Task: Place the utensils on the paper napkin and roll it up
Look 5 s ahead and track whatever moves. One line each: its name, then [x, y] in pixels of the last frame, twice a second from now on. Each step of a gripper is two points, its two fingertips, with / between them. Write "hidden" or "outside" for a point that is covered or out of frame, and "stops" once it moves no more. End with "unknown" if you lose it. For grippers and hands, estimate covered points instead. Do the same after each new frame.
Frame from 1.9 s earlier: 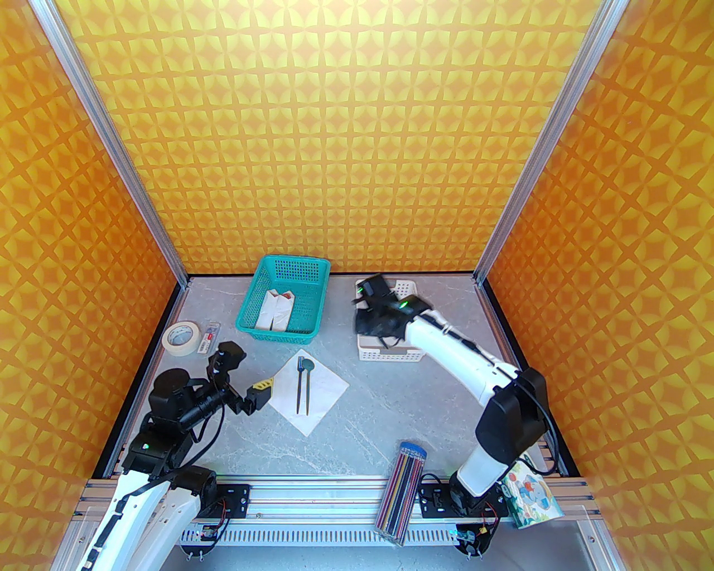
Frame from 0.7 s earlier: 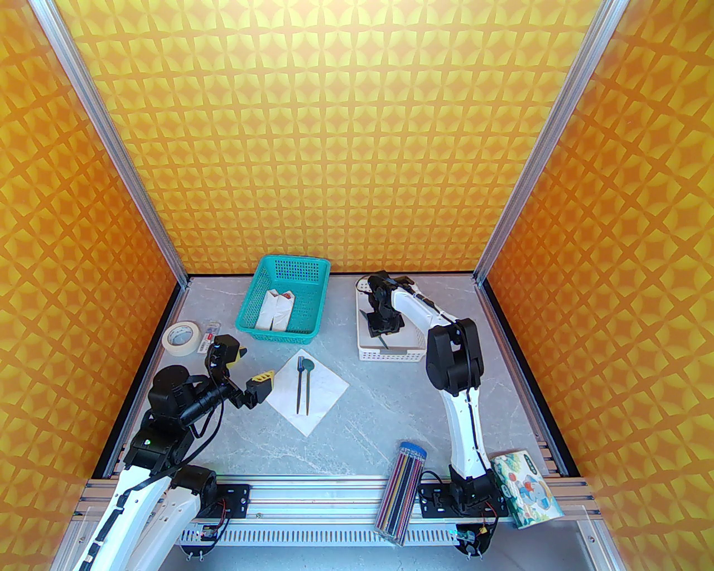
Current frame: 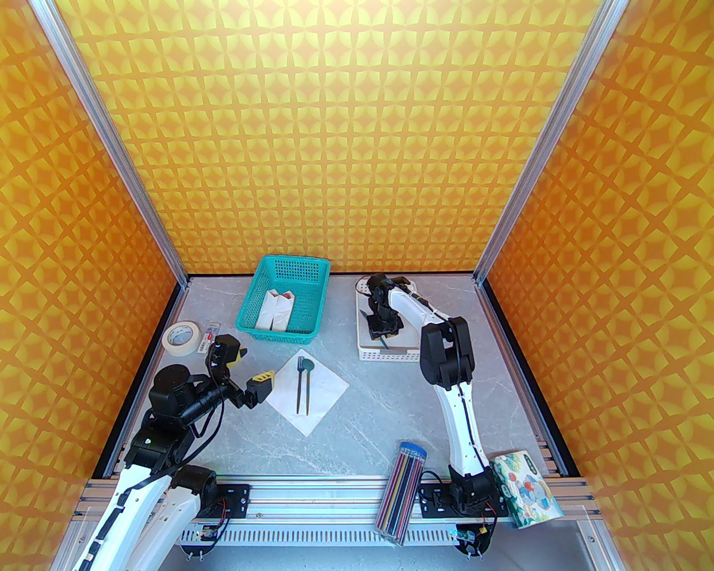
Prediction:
dark teal knife: [374, 329] [374, 329] [380, 325] [383, 317] [386, 306] [386, 320] [351, 348] [322, 368] [305, 379] stops
right gripper: [374, 338]/[388, 335] [376, 339]/[386, 337] [381, 338]/[386, 337] [384, 330]/[388, 329] [386, 318]/[390, 318] [386, 332]/[390, 332] [351, 365]/[356, 365] [320, 384]/[325, 384] [302, 394]/[307, 394] stops

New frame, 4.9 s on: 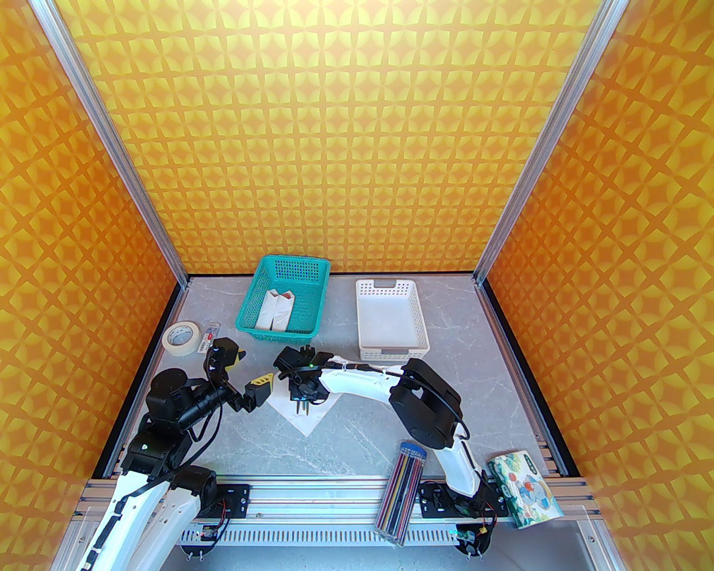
left gripper: [244, 352]/[273, 375] [244, 352]/[273, 376] [244, 352]/[273, 376] [242, 353]/[270, 366] [242, 371]/[268, 372] [251, 419]/[274, 406] [267, 441]/[285, 425] [290, 432]/[303, 424] [298, 430]/[311, 424] [302, 432]/[315, 425] [305, 430]/[314, 426]
right gripper: [301, 397]/[306, 397] [300, 397]/[305, 397] [299, 396]/[307, 396] [320, 382]/[329, 382] [343, 377]/[351, 376] [357, 383]/[365, 380] [365, 388]/[373, 385] [370, 391]/[378, 388] stops

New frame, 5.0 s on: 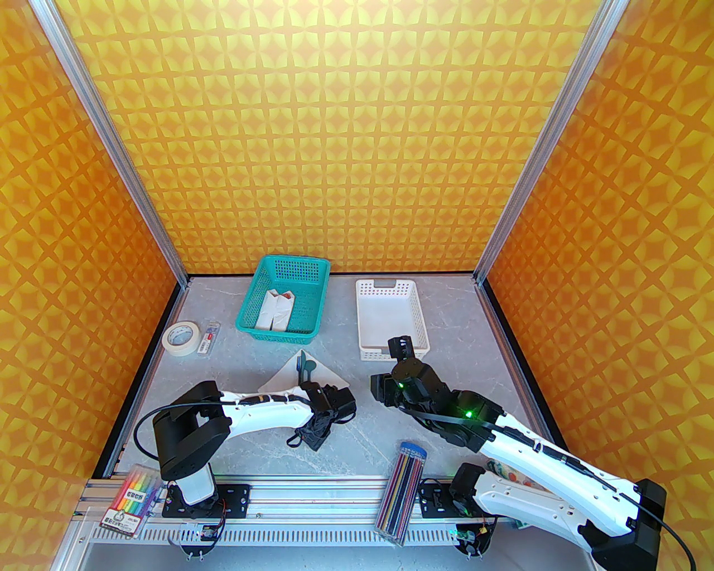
left gripper: [305, 430]/[314, 426] [305, 422]/[308, 420] [296, 424]/[307, 419] [295, 427]/[309, 421] [297, 430]/[310, 424] [300, 430]/[311, 425] [304, 427]/[309, 424] [306, 423]/[309, 422] [307, 422]/[310, 420] [307, 419]/[310, 418] [306, 410]/[309, 409]
right gripper: [374, 394]/[382, 390] [374, 397]/[382, 394] [369, 403]/[377, 398] [368, 404]/[376, 399] [368, 404]/[376, 399] [368, 404]/[376, 399] [368, 404]/[376, 399] [367, 404]/[375, 399] [366, 405]/[374, 400] [366, 408]/[374, 403] [350, 422]/[356, 415]

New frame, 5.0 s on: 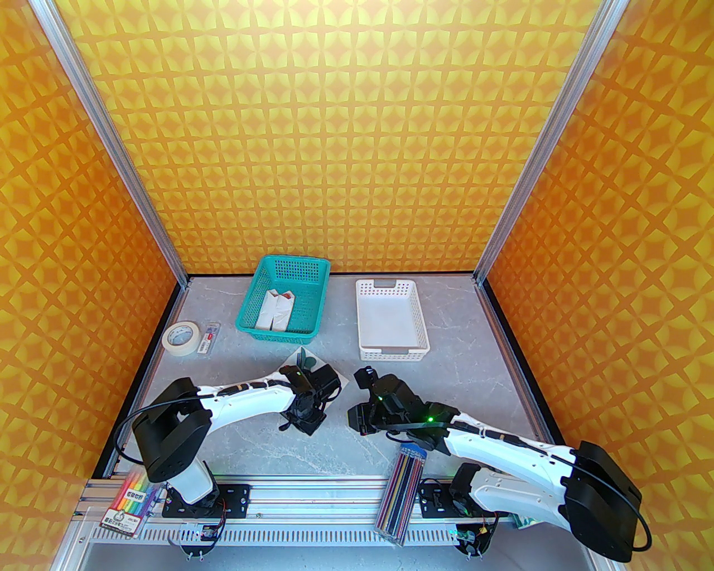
left gripper: [306, 410]/[309, 409] [306, 403]/[309, 401] [306, 397]/[309, 396] [306, 397]/[309, 396] [306, 397]/[309, 396] [299, 398]/[307, 402] [298, 399]/[307, 407] [302, 402]/[312, 411] [302, 402]/[307, 407] [303, 395]/[306, 398] [303, 392]/[306, 394]
right gripper: [350, 422]/[356, 415] [337, 424]/[343, 417] [328, 423]/[334, 416] [321, 418]/[327, 412] [316, 412]/[320, 405] [314, 409]/[318, 403] stops

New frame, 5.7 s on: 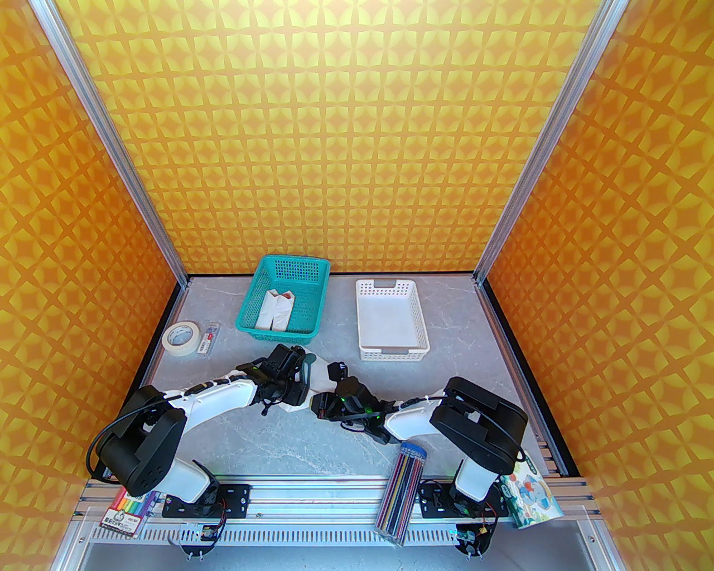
left gripper: [303, 389]/[306, 391] [303, 388]/[306, 390] [302, 387]/[305, 390] [295, 383]/[301, 392] [288, 391]/[297, 403] [292, 392]/[301, 404] [293, 392]/[301, 403] [294, 394]/[299, 400] [294, 394]/[297, 399] [289, 393]/[294, 401] [284, 392]/[291, 403]

